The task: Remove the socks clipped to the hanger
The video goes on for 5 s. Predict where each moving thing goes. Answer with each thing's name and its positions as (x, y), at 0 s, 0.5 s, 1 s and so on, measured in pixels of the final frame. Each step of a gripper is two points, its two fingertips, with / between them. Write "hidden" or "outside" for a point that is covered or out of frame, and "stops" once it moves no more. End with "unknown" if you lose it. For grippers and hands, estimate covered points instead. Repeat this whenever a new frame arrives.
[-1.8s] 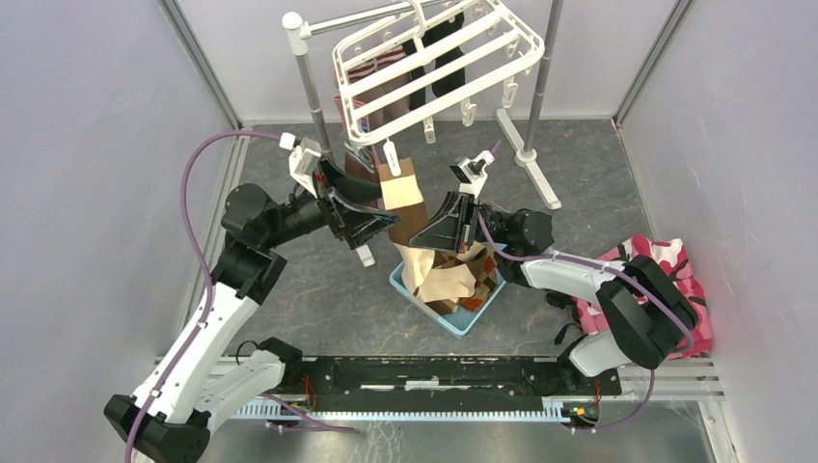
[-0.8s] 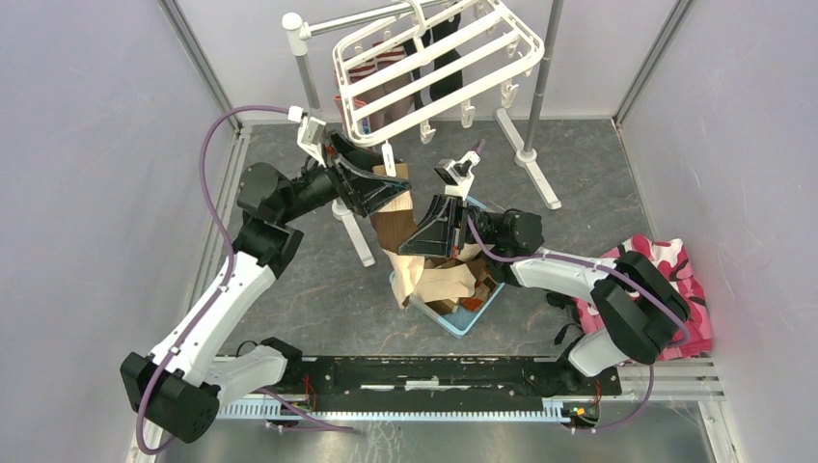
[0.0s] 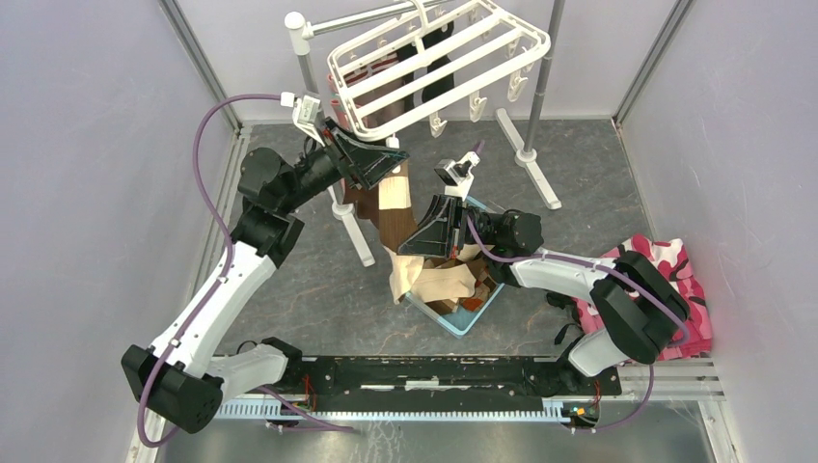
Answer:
brown and beige sock: (400, 234) (403, 255) (423, 262) (456, 258) (468, 261) stops
brown sock with striped cuff: (364, 185) (368, 188) (368, 192) (368, 194) (372, 193) (368, 196) (369, 197) (371, 198) (379, 200) (388, 202) (417, 199)
left gripper: (406, 152)/(408, 157) (400, 147)/(401, 152) (395, 147)/(396, 151) (394, 152)/(395, 156) (394, 155)/(395, 159) (394, 155)/(395, 160) (396, 157)/(397, 163) (397, 159)/(398, 166) (385, 182)/(392, 201) (369, 212)/(383, 247) (361, 194)/(382, 230)
right gripper: (397, 248)/(399, 253) (393, 251)/(394, 256) (412, 246)/(414, 251) (453, 245)/(457, 251) (469, 254)/(477, 267) (450, 238)/(463, 263) (410, 225)/(423, 246) (370, 212)/(383, 229) (374, 210)/(383, 223) (395, 213)/(397, 219) (428, 201)/(430, 206)

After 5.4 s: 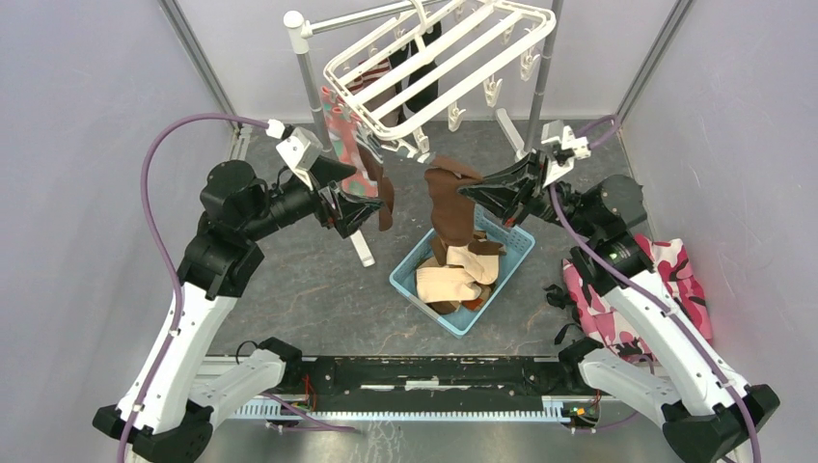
brown sock with striped cuff: (446, 196) (444, 198) (447, 194) (453, 186) (457, 182) (455, 192) (448, 204) (440, 206) (432, 208) (425, 210) (423, 212)
brown sock with striped cuff: (378, 180) (377, 180) (381, 181) (389, 182) (401, 178) (408, 179) (400, 189) (397, 183) (393, 176) stops
pink patterned sock: (357, 152) (357, 155) (361, 162) (368, 172) (374, 175) (378, 177) (376, 184) (373, 178) (370, 171) stops
pink patterned sock: (340, 138) (343, 142) (347, 149) (353, 160) (359, 165) (362, 166) (359, 168) (355, 162) (351, 157) stops
black sock: (424, 69) (420, 68) (418, 69) (419, 72) (416, 75) (406, 71) (399, 63) stops
black sock: (400, 74) (396, 75) (396, 76) (398, 77) (399, 78) hidden (377, 73) (380, 72) stops
red striped sock: (376, 92) (375, 93) (376, 97) (377, 104) (375, 109) (367, 108) (361, 105) (361, 102) (362, 98) stops
left gripper: (357, 169)/(383, 202) (358, 160)/(373, 180) (375, 143)/(384, 159) (402, 121)/(409, 137) (428, 108)/(431, 124) (440, 122)/(441, 136) (434, 146)/(442, 159) (418, 159)/(432, 178) (401, 171)/(421, 196) (390, 186)/(413, 213) (400, 205)/(412, 223)
right gripper: (459, 188)/(460, 193) (453, 196)/(455, 201) (454, 194)/(456, 199) (459, 184)/(461, 189) (464, 177)/(465, 182) (462, 183)/(463, 188) (456, 195)/(457, 200) (448, 201)/(449, 206) (440, 207)/(441, 212) (433, 211)/(434, 218) (435, 207)/(430, 219)

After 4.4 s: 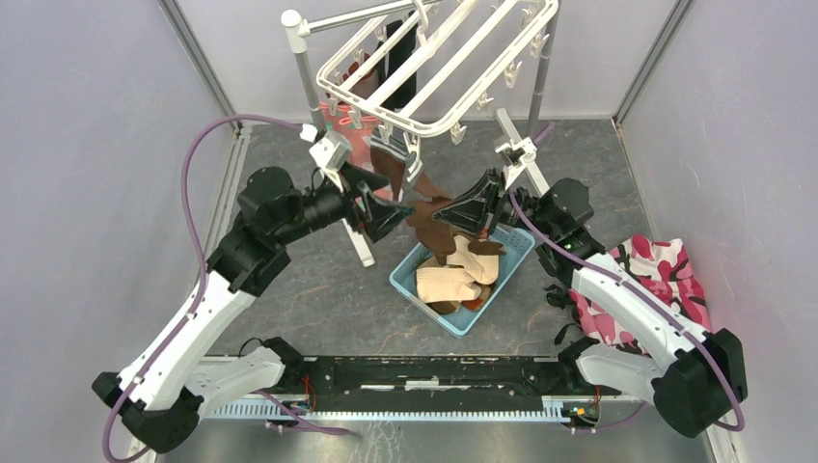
brown sock with striped cuff: (426, 210) (423, 211) (420, 213) (420, 216) (421, 223) (423, 228) (425, 227) (426, 225) (432, 241) (444, 271) (447, 262)
left gripper: (389, 182)/(413, 211) (398, 201)/(412, 221) (407, 221)/(412, 231) (412, 234)/(412, 238) (411, 242)/(411, 246) (412, 247)/(412, 251) (415, 246)/(415, 250) (418, 247)/(418, 251) (429, 252)/(426, 257) (455, 258)/(442, 263) (446, 269)/(420, 277)
right gripper: (433, 212)/(435, 217) (434, 208)/(431, 219) (435, 203)/(427, 221) (436, 183)/(422, 204) (425, 163)/(413, 183) (418, 147)/(408, 164) (417, 140)/(410, 152) (416, 137)/(412, 143) (423, 136)/(422, 141) (427, 138)/(426, 143) (434, 139)/(432, 145)

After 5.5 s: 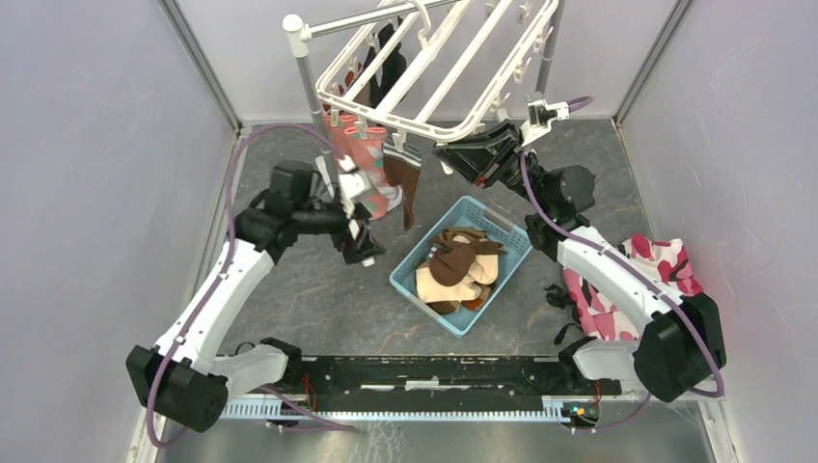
brown sock with striped cuff: (404, 178) (400, 177) (399, 176) (408, 188) (416, 196) (419, 200) (408, 202) (406, 206) (407, 208) (406, 212) (421, 236)
pink patterned sock: (355, 160) (355, 162) (360, 165) (361, 167) (361, 169) (364, 172) stops
black sock: (392, 66) (394, 72) (410, 63) (408, 68) (406, 72) stops
black sock: (376, 75) (380, 79) (385, 76) (387, 82) (389, 89) (386, 89) (378, 80) stops
left gripper: (381, 246)/(363, 260) (378, 167)/(395, 196) (397, 150)/(396, 157) (407, 159)/(406, 164) (421, 169)/(420, 174) (430, 170)/(429, 175) (419, 169)/(424, 177) (402, 158)/(417, 172) (402, 141)/(415, 152) (417, 137)/(419, 143) (411, 131)/(412, 136)
right gripper: (435, 147)/(432, 152) (438, 150)/(437, 165) (437, 171)/(433, 185) (432, 180)/(425, 197) (430, 183)/(420, 204) (424, 189)/(411, 209) (406, 201)/(400, 210) (400, 211)/(400, 216) (401, 217)/(401, 221) (400, 220)/(400, 224) (417, 221)/(417, 226)

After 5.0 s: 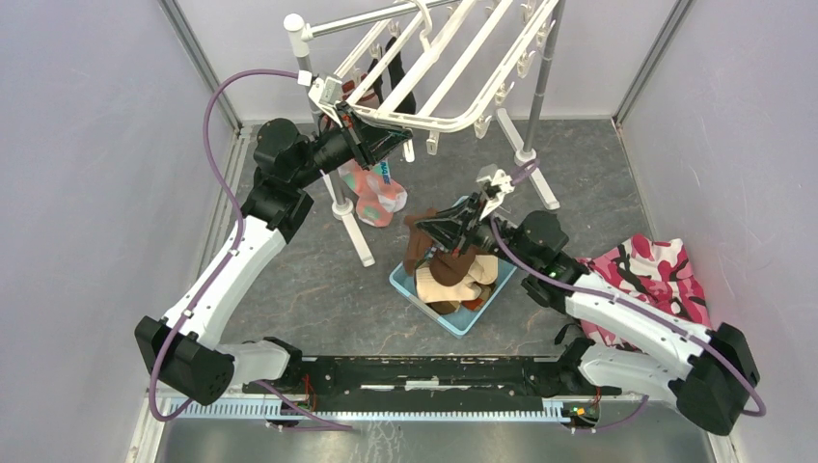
brown sock with striped cuff: (422, 238) (435, 254) (440, 255) (445, 253) stops
pink patterned sock: (385, 175) (385, 177) (385, 178) (385, 178) (385, 180) (385, 178) (382, 181) (379, 186) (394, 193) (431, 204) (456, 195)
pink patterned sock: (367, 174) (367, 176) (367, 177) (367, 177) (367, 180) (367, 178) (366, 180) (363, 179) (363, 178) (370, 195) (373, 207)
black sock: (400, 74) (403, 78) (404, 79) (404, 79) (403, 79) (404, 79) (405, 79) (404, 78) (393, 72) (400, 106) (401, 130)
black sock: (380, 83) (386, 86) (386, 88) (384, 88) (382, 88) (383, 88) (384, 88) (383, 87) (377, 82) (382, 102) (381, 115)
red striped sock: (362, 114) (365, 117) (366, 118) (366, 118) (366, 118) (366, 118) (366, 118) (365, 117) (360, 113) (372, 139) (374, 154)
left gripper: (410, 130)/(412, 136) (408, 133)/(409, 138) (407, 135)/(408, 140) (406, 137)/(408, 142) (406, 137)/(408, 142) (406, 137)/(408, 142) (406, 137)/(407, 142) (403, 135)/(413, 150) (394, 167)/(409, 195) (381, 195)/(398, 229) (370, 188)/(391, 225)
right gripper: (418, 221)/(418, 226) (449, 254)/(453, 259) (463, 249)/(470, 262) (470, 238)/(482, 259) (461, 246)/(475, 262) (436, 235)/(454, 259) (387, 206)/(409, 232) (370, 198)/(381, 211) (391, 206)/(395, 211) (436, 213)/(438, 218) (466, 197)/(468, 202)

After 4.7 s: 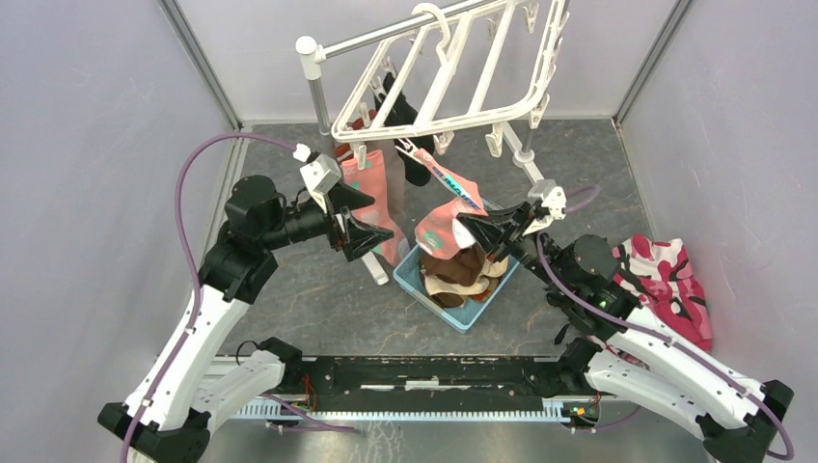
pink patterned sock: (449, 208) (461, 186) (476, 168) (433, 209) (410, 231) (404, 234) (401, 233) (401, 237) stops
black sock: (409, 132) (395, 129) (382, 121) (369, 106) (364, 101) (367, 102) (369, 108) stops
black sock: (389, 119) (376, 112) (365, 108) (357, 100) (355, 100) (358, 102) (358, 104) stops
red striped sock: (381, 159) (369, 150) (362, 145) (354, 137) (353, 137) (352, 138) (353, 138) (352, 138) (351, 143) stops
left gripper: (374, 200)/(394, 234) (367, 180)/(389, 219) (364, 172)/(388, 212) (376, 193)/(396, 226) (382, 213)/(398, 243) (387, 240)/(395, 271) (390, 261)/(390, 266) (389, 269)/(389, 273) stops
right gripper: (456, 215)/(459, 220) (472, 185)/(475, 190) (488, 162)/(490, 167) (434, 219)/(436, 225) (407, 249)/(408, 254) (401, 250)/(402, 255) (395, 240)/(403, 248) (379, 206)/(409, 229) (386, 177)/(402, 192) (393, 156)/(395, 163) (391, 150)/(392, 155)

